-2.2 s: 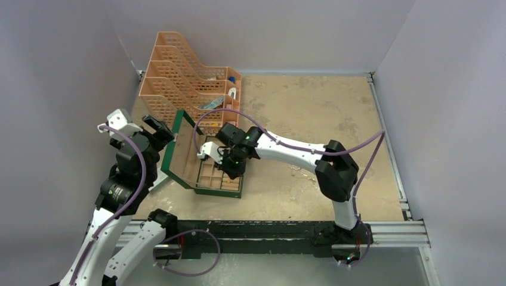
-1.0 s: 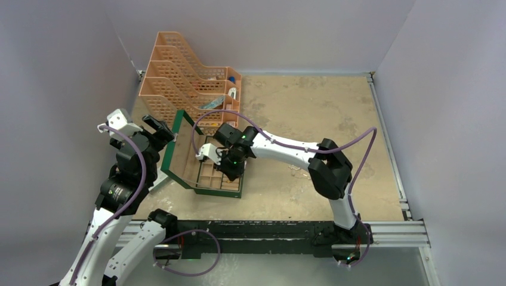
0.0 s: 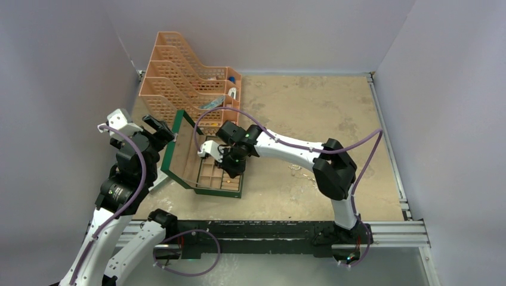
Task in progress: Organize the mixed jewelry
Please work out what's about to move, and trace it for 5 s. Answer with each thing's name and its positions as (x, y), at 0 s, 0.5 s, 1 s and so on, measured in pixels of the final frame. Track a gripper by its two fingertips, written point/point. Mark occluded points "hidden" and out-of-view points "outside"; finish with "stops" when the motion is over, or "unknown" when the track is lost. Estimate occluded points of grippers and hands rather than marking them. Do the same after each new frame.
robot's left gripper: (143, 133)/(163, 121) (143, 133)/(163, 121) (143, 133)/(163, 121) (143, 133)/(164, 121) (143, 133)/(164, 121) (143, 133)/(164, 121) (146, 133)/(166, 121) (164, 126)/(185, 119) (198, 123)/(217, 125) (219, 132)/(234, 134) (220, 133)/(234, 136)
robot's right gripper: (232, 176)/(232, 176) (231, 177)/(231, 177) (231, 178)/(231, 178) (231, 178)/(231, 178) (230, 177)/(230, 177) (230, 178)/(231, 175) (230, 171)/(231, 165) (238, 157)/(245, 150) (262, 139)/(274, 139) (284, 149)/(294, 152) (291, 155)/(295, 156)

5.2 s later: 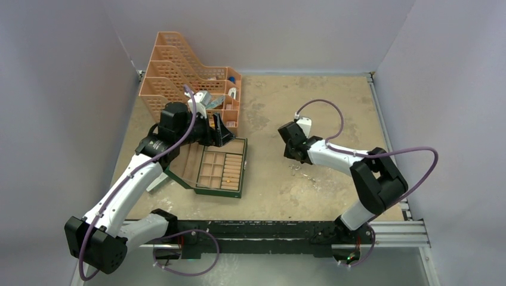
small gold ring: hidden hidden hidden (262, 134) (238, 142) (236, 145) (236, 144) (236, 143) (230, 131) (224, 115) (225, 112)
robot's left gripper: (220, 133)/(234, 136) (220, 133)/(234, 135) (220, 133)/(234, 135) (222, 122)/(235, 118) (231, 119)/(241, 114) (235, 137)/(239, 135) (236, 141)/(238, 140) (238, 143)/(238, 142) (232, 131)/(233, 131) (220, 109)/(221, 109) (222, 110)/(222, 110)
robot's right gripper: (290, 152)/(294, 152) (289, 154)/(290, 154) (287, 152)/(287, 152) (262, 128)/(262, 128) (237, 141)/(237, 141) (236, 146)/(236, 146) (236, 146)/(236, 146) (235, 147)/(235, 147) (239, 147)/(244, 133) (227, 124)/(230, 123) (227, 116)/(226, 117)

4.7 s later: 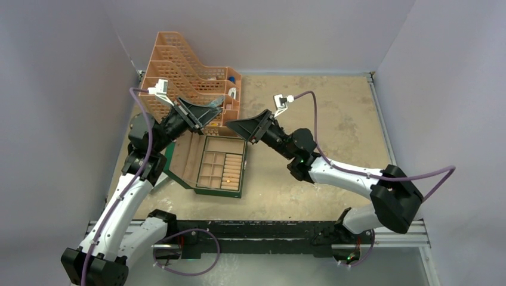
robot's left gripper: (220, 108)/(221, 108) (222, 110)/(222, 110) (223, 111)/(223, 111) (213, 119)/(219, 115) (167, 112)/(186, 107) (139, 126)/(158, 114) (137, 130)/(156, 118) (138, 129)/(158, 118) stops
robot's right gripper: (226, 122)/(227, 122) (227, 115)/(226, 116) (225, 114)/(225, 115) (229, 115)/(229, 115) (232, 117)/(232, 117) (232, 161)/(232, 161) (234, 166)/(234, 166) (232, 171)/(232, 171) stops

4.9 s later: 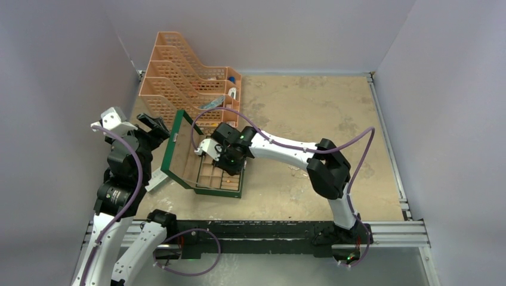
robot's left gripper: (140, 129)/(160, 117) (150, 127)/(170, 118) (180, 123)/(199, 122) (210, 116)/(224, 120) (214, 113)/(227, 116) (212, 113)/(226, 116) stops
robot's right gripper: (231, 174)/(232, 171) (233, 161)/(238, 152) (265, 131)/(277, 132) (281, 142)/(289, 145) (287, 137)/(290, 138) (290, 135)/(294, 135) (287, 139)/(292, 139) (289, 142)/(294, 142) (287, 142)/(292, 142) (284, 139)/(286, 139) (284, 139)/(284, 139)

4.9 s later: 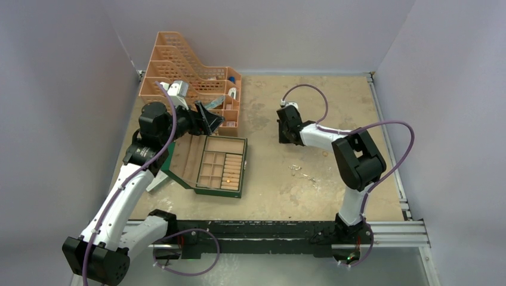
robot's left gripper: (209, 116)/(224, 118) (214, 117)/(227, 119) (240, 132)/(252, 132) (241, 134)/(253, 133) (239, 134)/(252, 133) (238, 134)/(251, 134) (244, 138)/(256, 136) (258, 143)/(267, 139) (269, 139)/(273, 137) stops
robot's right gripper: (284, 139)/(284, 139) (287, 142)/(287, 142) (285, 144)/(287, 144) (283, 139)/(286, 139) (284, 141)/(287, 141) (284, 138)/(284, 138) (287, 144)/(287, 144) (281, 140)/(281, 140) (277, 139)/(277, 139) stops

